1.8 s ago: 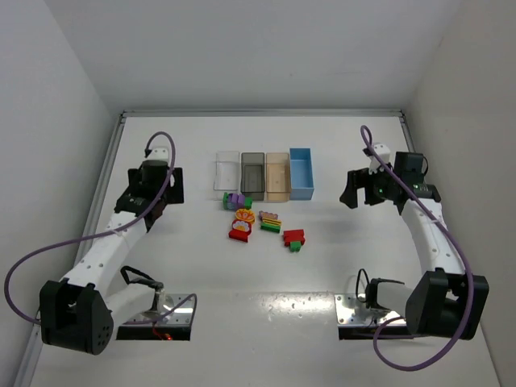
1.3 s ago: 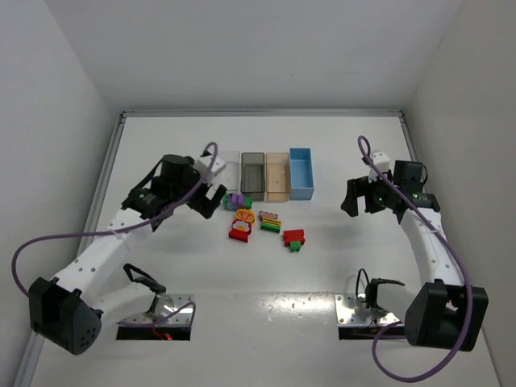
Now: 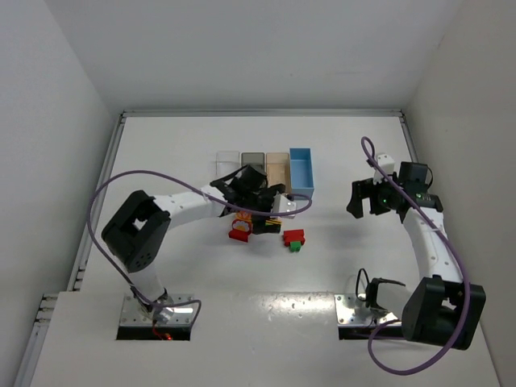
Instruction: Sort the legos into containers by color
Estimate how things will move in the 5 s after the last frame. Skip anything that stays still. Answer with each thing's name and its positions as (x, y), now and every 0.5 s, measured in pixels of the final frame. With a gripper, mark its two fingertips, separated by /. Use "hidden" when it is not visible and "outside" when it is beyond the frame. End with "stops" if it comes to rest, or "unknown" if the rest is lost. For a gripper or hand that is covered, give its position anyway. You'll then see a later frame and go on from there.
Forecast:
long green lego: (270, 227) (270, 227) (272, 221) (272, 223) (286, 208) (289, 197) hidden hidden (294, 201) (291, 206) (291, 210)
robot's left gripper: (280, 206)/(276, 232) (276, 210)/(271, 234) (272, 204)/(269, 222) (268, 212)/(266, 226) (276, 193)/(281, 209) (271, 188)/(281, 202) (275, 187)/(286, 201) (283, 191)/(293, 206) (279, 192)/(288, 207) (277, 194)/(285, 211) (278, 198)/(284, 216)
robot's right gripper: (348, 208)/(372, 201) (352, 208)/(377, 202) (355, 205)/(380, 200) (346, 201)/(369, 199) (324, 194)/(338, 200) (303, 196)/(313, 200) (293, 191)/(301, 193) (289, 189)/(293, 190) (290, 192)/(292, 192) (291, 195)/(292, 195) (289, 206)/(290, 205)

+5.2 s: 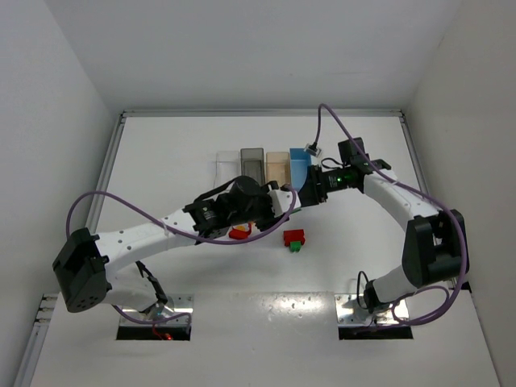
purple butterfly lego: hidden hidden hidden hidden hidden hidden (287, 220) (282, 209) (277, 208) (271, 204) (267, 199)
yellow striped lego: hidden hidden hidden hidden hidden hidden (293, 226) (288, 216) stops
long green lego: (292, 210) (292, 211) (293, 211) hidden hidden (292, 210) (299, 228) (294, 220) stops
robot's left gripper: (278, 199)/(284, 216) (279, 199)/(284, 216) (279, 200)/(285, 218) (278, 198)/(284, 216) (278, 199)/(284, 216) (277, 193)/(287, 223) (257, 185)/(268, 213) (270, 199)/(272, 213) (277, 202)/(277, 217) (279, 207)/(279, 213) (265, 186)/(266, 191)
robot's right gripper: (289, 207)/(291, 206) (288, 204)/(291, 203) (289, 204)/(291, 204) (290, 207)/(292, 206) (289, 205)/(291, 204) (289, 204)/(290, 203) (298, 221)/(298, 217) (294, 213)/(293, 207) (288, 211)/(288, 205) (285, 211)/(284, 204) (294, 230)/(293, 223)

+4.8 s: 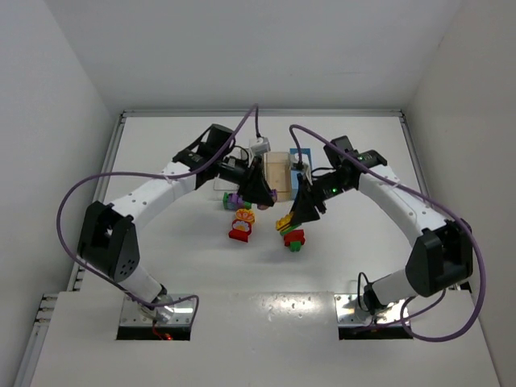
purple butterfly lego: (267, 199) hidden hidden (228, 180) stops
yellow striped lego: (284, 221) (287, 202) (285, 183) (276, 163) (270, 154) (269, 154) (271, 158) (277, 154) (288, 154) (292, 151) (294, 140)
long green lego: (289, 229) (291, 209) (288, 190) (279, 171) (273, 161) (273, 162) (276, 163) (282, 160) (292, 160) (294, 158) (295, 147)
robot's left gripper: (274, 198)/(274, 203) (236, 161)/(244, 165) (217, 174)/(236, 179) (256, 159)/(264, 163) (268, 166)/(271, 168) (267, 165)/(268, 166) (271, 169)/(273, 171) (274, 172)/(276, 174) (268, 174)/(273, 180) (262, 169)/(271, 170) (264, 150)/(275, 140)
robot's right gripper: (290, 222)/(289, 216) (296, 214)/(298, 209) (293, 182)/(296, 181) (286, 164)/(288, 167) (275, 152)/(276, 154) (275, 155)/(276, 157) (277, 153)/(279, 155) (279, 151)/(280, 153) (292, 150)/(292, 151) (294, 153)/(296, 157) (304, 134)/(307, 142)

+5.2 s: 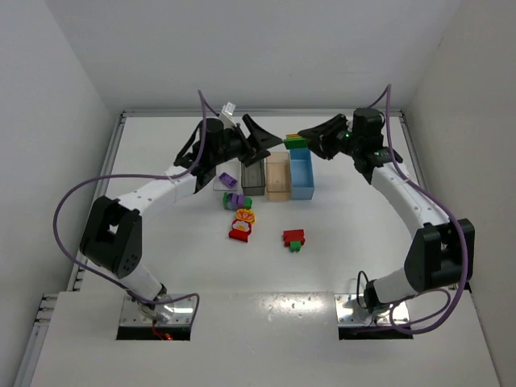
yellow striped lego: (295, 136) (292, 131) (289, 128) (289, 125) (291, 124) (292, 125) (293, 126) (291, 122) (293, 122) (298, 127) (307, 146)
long green lego: (295, 143) (289, 136) (287, 133) (287, 131) (290, 129) (291, 130) (291, 131) (291, 129) (292, 132) (295, 143) (273, 142)
robot's left gripper: (270, 152)/(282, 140) (282, 144)/(290, 130) (286, 141)/(292, 125) (288, 140)/(291, 129) (287, 141)/(292, 128) (285, 141)/(288, 128) (286, 137)/(290, 124) (288, 132)/(290, 123) (287, 133)/(289, 124) (292, 146)/(294, 139) (268, 139)/(275, 139)
robot's right gripper: (300, 133)/(303, 141) (292, 126)/(294, 135) (291, 126)/(294, 134) (291, 122)/(293, 131) (294, 120)/(296, 128) (295, 121)/(297, 130) (295, 122)/(297, 131) (294, 120)/(295, 128) (295, 119)/(296, 128) (302, 121)/(304, 129) (315, 141)/(320, 144)

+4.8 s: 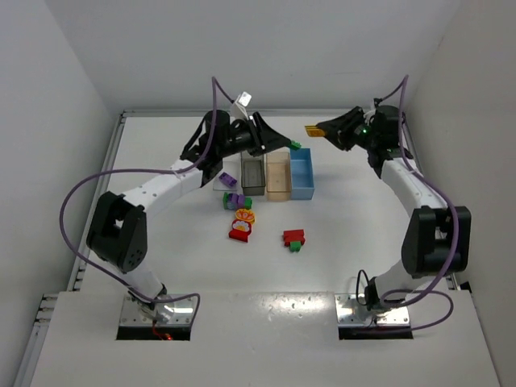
yellow striped lego: (315, 131) (293, 166) (263, 174) (252, 172) stops
long green lego: (291, 143) (247, 140) (221, 142) (222, 144) (265, 152) (299, 165) (300, 176) (302, 183) (302, 183) (302, 183) hidden
robot's left gripper: (285, 143)/(290, 141) (236, 139)/(243, 139) (203, 140)/(211, 138) (211, 141)/(218, 140) (285, 151)/(292, 152) (296, 161)/(303, 163) (290, 168)/(306, 173) (248, 139)/(262, 139) (228, 153)/(245, 154) (224, 157)/(241, 158) (222, 159)/(239, 160)
robot's right gripper: (318, 126)/(320, 132) (291, 165)/(295, 163) (256, 169)/(260, 166) (245, 174)/(260, 163) (330, 138)/(357, 131) (340, 184)/(359, 177) (329, 206)/(344, 196) (310, 244)/(314, 223) (308, 249)/(302, 225) (311, 247)/(298, 224) (294, 256)/(292, 230)

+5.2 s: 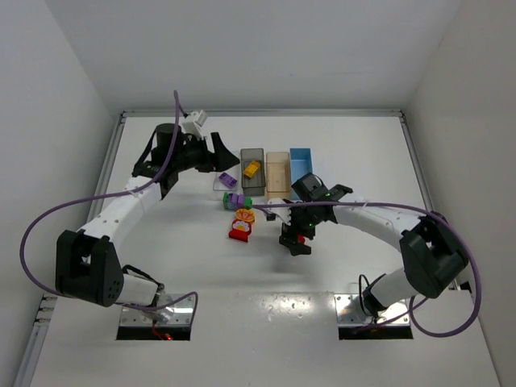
red lego brick: (293, 237) (293, 237) hidden hidden (277, 210) (263, 196) (251, 195) (249, 192) (246, 192) stops
small green lego: hidden hidden hidden hidden (276, 219) (262, 206) (251, 204) (248, 202) (245, 201) (245, 201) hidden
robot's left gripper: (222, 159)/(239, 160) (222, 159)/(239, 160) (221, 161)/(238, 161) (222, 165)/(238, 164) (228, 183)/(236, 178) (238, 181)/(244, 177) (244, 182)/(250, 179) (246, 184)/(252, 181) (248, 184)/(253, 182) (249, 183)/(252, 182) (243, 176)/(245, 175)
robot's right gripper: (292, 254)/(293, 228) (292, 256)/(293, 230) (293, 258)/(293, 232) (292, 251)/(293, 234) (285, 235)/(285, 217) (263, 210)/(264, 190) (254, 210)/(255, 190) (252, 205)/(254, 185) (250, 204)/(251, 184) (250, 202)/(252, 182) (252, 189)/(264, 161)

